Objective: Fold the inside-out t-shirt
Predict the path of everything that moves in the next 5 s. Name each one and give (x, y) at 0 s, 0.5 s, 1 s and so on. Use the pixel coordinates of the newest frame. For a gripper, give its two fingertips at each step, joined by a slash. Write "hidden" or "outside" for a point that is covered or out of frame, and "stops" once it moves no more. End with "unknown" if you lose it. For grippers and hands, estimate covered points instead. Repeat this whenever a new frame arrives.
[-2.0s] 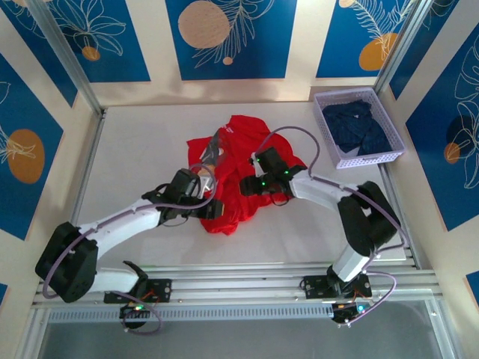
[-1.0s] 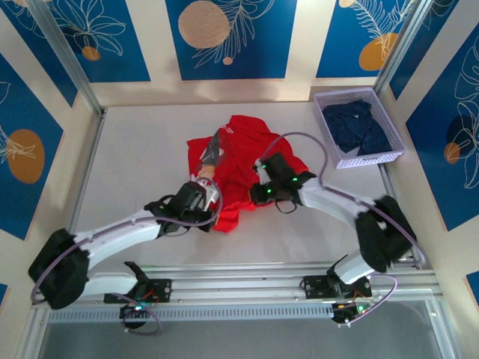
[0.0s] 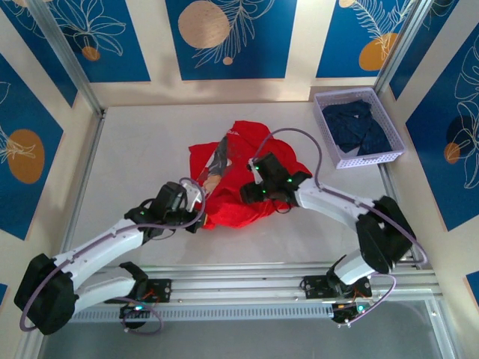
robot's left gripper: (205, 217)/(205, 217) (206, 227)/(206, 227) (209, 202)/(222, 209) (232, 184)/(238, 187) (227, 178)/(235, 182) (230, 194)/(235, 198) (242, 184)/(247, 188) (244, 182)/(248, 184) (242, 177)/(242, 177) (235, 175)/(235, 175) (229, 175)/(229, 175)
robot's right gripper: (245, 193)/(259, 189) (239, 192)/(241, 191) (247, 168)/(247, 168) (251, 174)/(252, 174) (250, 173)/(251, 173) (249, 171)/(249, 171) (249, 170)/(249, 170) (250, 170)/(250, 170) (248, 170)/(248, 169) (253, 175)/(263, 169) (242, 185)/(243, 185)

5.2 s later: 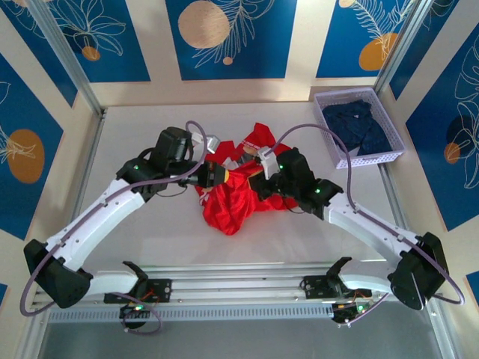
robot's left gripper: (227, 175)/(227, 175) (228, 172)/(228, 172) (230, 171)/(230, 171) (230, 171)/(230, 171) (230, 171)/(230, 171) (225, 166)/(225, 166) (226, 168)/(226, 168) (226, 168)/(226, 168) (210, 172)/(221, 174) (232, 181)/(241, 186) (240, 175)/(240, 175)
robot's right gripper: (250, 178)/(250, 178) (255, 178)/(260, 175) (229, 191)/(230, 188) (228, 182)/(231, 179) (230, 178)/(230, 178) (238, 173)/(238, 173) (223, 182)/(230, 173) (227, 172)/(227, 172) (242, 164)/(243, 164) (246, 160)/(246, 160) (261, 153)/(261, 153)

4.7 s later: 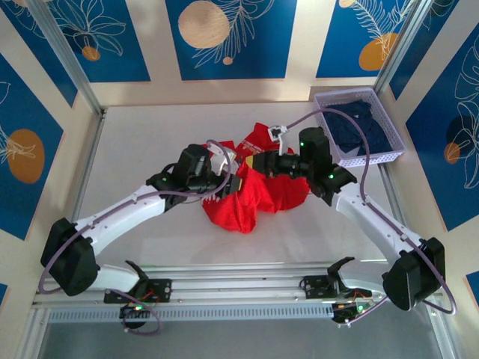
red t-shirt: (249, 179) (249, 185) (245, 193) stops
robot's left gripper: (238, 180)/(242, 182) (239, 179)/(239, 179) (227, 170)/(229, 171) (213, 163)/(224, 172) (230, 171)/(237, 178) (234, 170)/(234, 170) (221, 156)/(221, 156) (212, 161)/(220, 165) (220, 158)/(233, 170) (214, 152)/(223, 158) (219, 159)/(219, 159)
robot's right gripper: (248, 159)/(248, 159) (262, 157)/(263, 157) (258, 161)/(258, 161) (247, 161)/(247, 161) (246, 162)/(246, 162) (250, 162)/(250, 162) (253, 158)/(253, 158) (242, 159)/(243, 159) (240, 161)/(240, 161) (239, 162)/(239, 162) (244, 162)/(244, 162)

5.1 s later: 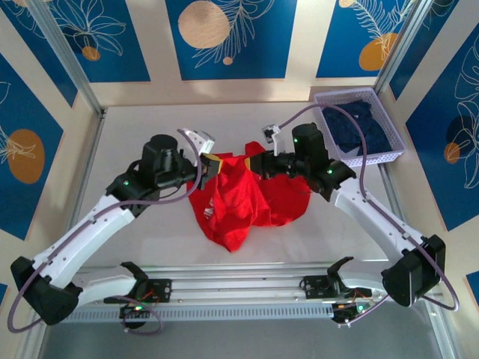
robot's left gripper: (221, 161)/(221, 161) (216, 167)/(216, 167) (211, 161)/(211, 161) (202, 166)/(216, 171) (211, 174)/(224, 177) (218, 169)/(218, 169) (223, 181)/(223, 181) (211, 176)/(212, 177) (216, 179)/(221, 184) (233, 170)/(241, 179) (244, 181)/(246, 186)
robot's right gripper: (246, 161)/(246, 161) (254, 156)/(254, 155) (250, 155)/(250, 155) (243, 156)/(243, 156) (239, 156)/(239, 156) (248, 159)/(249, 159) (256, 156)/(257, 156) (256, 152)/(256, 152) (250, 153)/(250, 153) stops

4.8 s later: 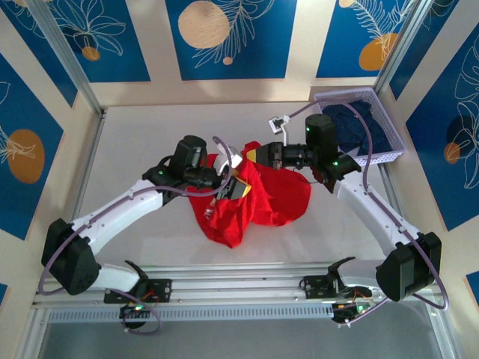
robot's left gripper: (246, 180)/(250, 188) (242, 184)/(243, 188) (241, 200)/(241, 205) (238, 187)/(244, 193) (242, 184)/(246, 187) (247, 182)/(247, 182) (233, 180)/(238, 183) (243, 188)/(245, 191) (243, 182)/(246, 185) (234, 173)/(234, 173) (212, 157)/(212, 157)
robot's right gripper: (248, 154)/(249, 154) (250, 156)/(250, 156) (252, 153)/(252, 153) (251, 153)/(252, 153) (251, 154)/(251, 154) (252, 154)/(252, 154) (252, 155)/(252, 155) (252, 155)/(252, 155) (252, 155)/(252, 155) (255, 153)/(256, 153) (257, 145)/(257, 145)

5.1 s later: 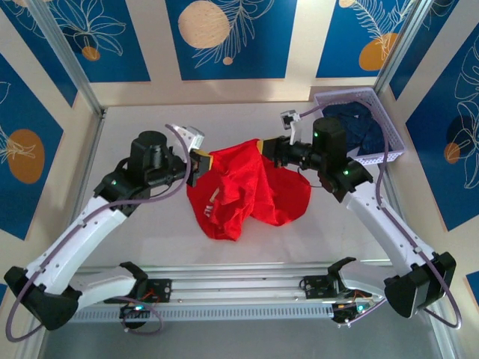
robot's left gripper: (211, 157)/(211, 157) (214, 164)/(214, 164) (207, 172)/(207, 172) (214, 183)/(218, 185) (212, 192)/(220, 195) (211, 176)/(221, 181) (224, 169)/(233, 176) (223, 166)/(223, 166) (218, 158)/(218, 158) (221, 162)/(221, 162) (222, 163)/(222, 163)
robot's right gripper: (259, 143)/(259, 143) (251, 151)/(252, 151) (253, 153)/(253, 153) (246, 151)/(246, 151) (246, 150)/(246, 150) (245, 155)/(245, 155) (244, 157)/(244, 157) (242, 162)/(242, 162) (238, 180)/(242, 173) (225, 183)/(229, 173) (222, 179)/(227, 169)

